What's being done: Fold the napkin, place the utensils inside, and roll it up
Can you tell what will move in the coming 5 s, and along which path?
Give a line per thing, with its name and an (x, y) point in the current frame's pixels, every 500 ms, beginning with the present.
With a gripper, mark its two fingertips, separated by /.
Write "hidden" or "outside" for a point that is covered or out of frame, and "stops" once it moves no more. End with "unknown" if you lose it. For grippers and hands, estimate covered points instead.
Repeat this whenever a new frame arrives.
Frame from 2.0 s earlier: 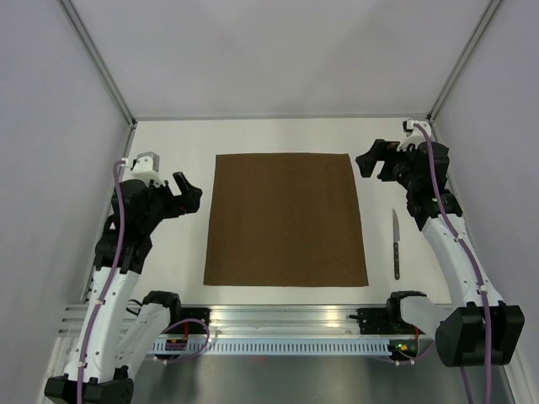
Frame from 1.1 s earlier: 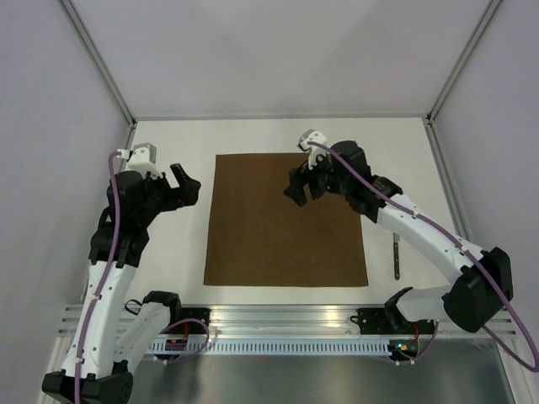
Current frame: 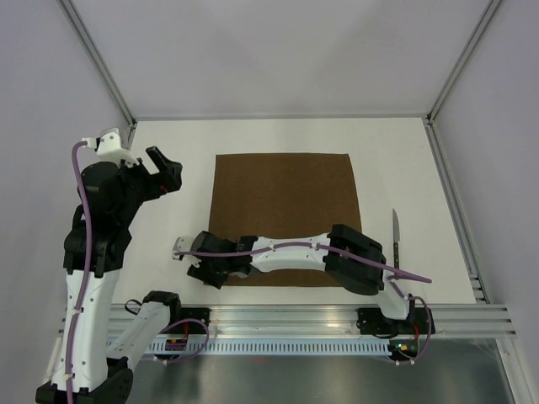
brown napkin: (285, 220) (285, 220) (285, 220) (284, 220) (282, 222) (280, 224) (281, 222) (289, 216) (295, 210) (297, 207) (299, 205)
robot's left gripper: (148, 172)/(179, 164) (150, 172)/(181, 163) (151, 173)/(182, 164) (153, 175)/(183, 166) (153, 176)/(184, 167) (153, 176)/(184, 167) (154, 175)/(184, 167) (159, 173)/(189, 165) (163, 172)/(191, 164) (165, 174)/(193, 166) (167, 175)/(195, 167)
robot's right gripper: (207, 281)/(212, 269) (203, 282)/(208, 270) (204, 284)/(208, 272) (205, 280)/(207, 275) (207, 278)/(207, 278) (199, 275)/(199, 275) (212, 234)/(212, 234) (255, 200)/(255, 200) (281, 179)/(281, 179) (299, 171)/(299, 171) (313, 163)/(313, 163)

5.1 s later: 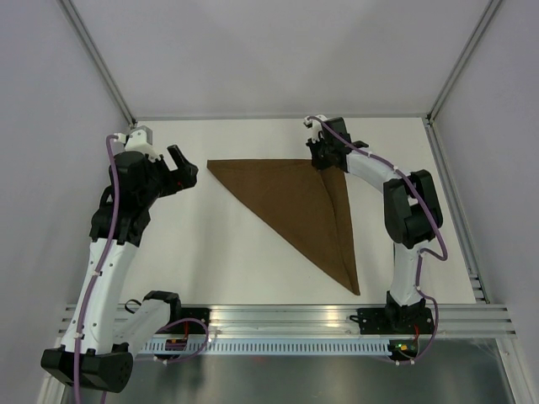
robot's right gripper: (315, 162)/(315, 162) (319, 160)/(319, 160) (317, 155)/(317, 155) (317, 150)/(317, 150) (321, 148)/(321, 148) (327, 152)/(327, 152) (331, 150)/(331, 150) (336, 150)/(336, 150) stops

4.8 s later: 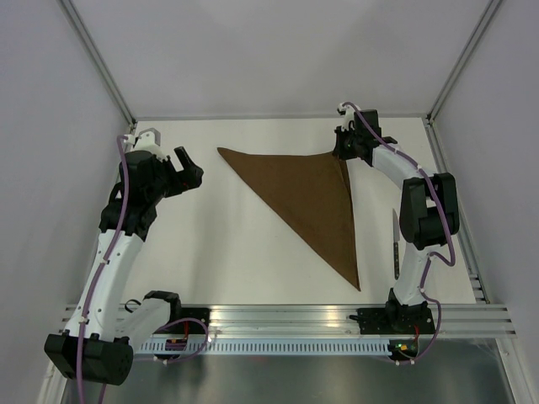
black-handled knife: (396, 244) (396, 244) (396, 244) (396, 244) (396, 244) (396, 244) (396, 244) (396, 244) (394, 244) (386, 223) (380, 194)
robot's left gripper: (174, 178)/(201, 170) (174, 179)/(201, 171) (174, 179)/(201, 171) (175, 179)/(202, 171) (177, 182)/(204, 174) (187, 189)/(212, 184) (198, 197)/(220, 192) stops
robot's right gripper: (336, 152)/(336, 152) (336, 152)/(336, 152) (336, 149)/(336, 149) (337, 149)/(337, 149) (335, 154)/(346, 152) (385, 180)/(398, 178) (394, 227)/(407, 223) (393, 248)/(405, 243) (395, 255)/(401, 252) (391, 233)/(392, 233) (384, 202)/(385, 202)

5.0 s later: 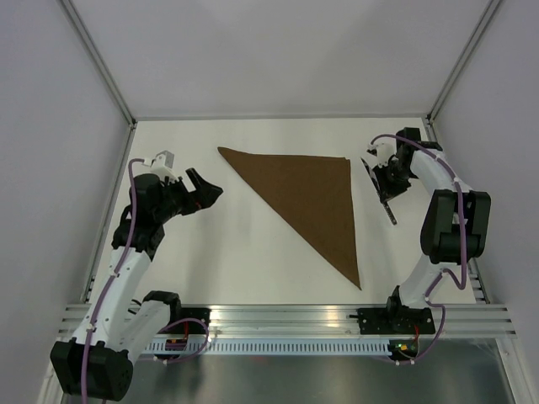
black-handled knife: (379, 191) (324, 180) (292, 198) (283, 203) (280, 206) stops
robot's left gripper: (199, 196)/(220, 189) (192, 175)/(215, 168) (185, 174)/(208, 167) (184, 177)/(208, 169) (184, 177)/(208, 169) (185, 178)/(208, 170) (185, 180)/(209, 171) (186, 181)/(210, 173) (188, 177)/(211, 169) (251, 188)/(273, 196) (316, 240)/(330, 266)
robot's right gripper: (383, 200)/(383, 199) (330, 189)/(331, 188) (291, 206)/(292, 205) (288, 209)/(289, 209) (287, 214)/(288, 214) (286, 214)/(287, 214) (286, 215)/(287, 214) (286, 215)/(287, 214) (282, 217)/(290, 212) (323, 158)/(333, 155) (360, 165)/(370, 166)

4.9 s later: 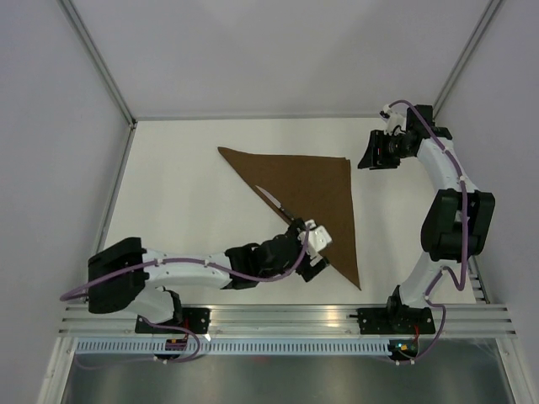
brown napkin: (308, 199) (308, 199) (308, 199) (308, 199) (308, 198) (308, 198) (306, 193) (303, 189) stops
robot's left gripper: (310, 235)/(326, 260) (342, 270)/(347, 297) (354, 271)/(358, 293) (355, 276)/(357, 291) (358, 281)/(359, 286) (360, 278)/(360, 278) (333, 217)/(333, 217) (293, 196)/(293, 196) (279, 192)/(279, 192) (272, 189)/(272, 189) (270, 190)/(270, 190)

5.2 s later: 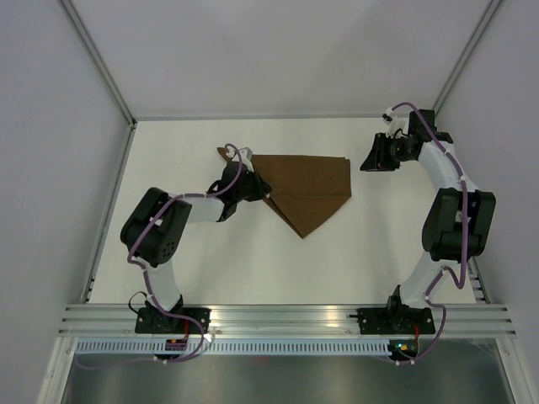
brown napkin: (300, 185) (299, 185) (299, 185) (299, 185) (299, 185) (299, 185) (299, 185) (301, 185) (304, 188) (307, 190) (308, 192)
robot's left gripper: (270, 188)/(270, 188) (268, 186)/(268, 186) (262, 186)/(268, 184) (230, 164)/(239, 159) (214, 164)/(222, 157) (220, 158)/(225, 152) (226, 149)/(226, 149) (244, 145)/(244, 145) (283, 176)/(283, 176) (290, 189)/(290, 189) (297, 206)/(297, 206)

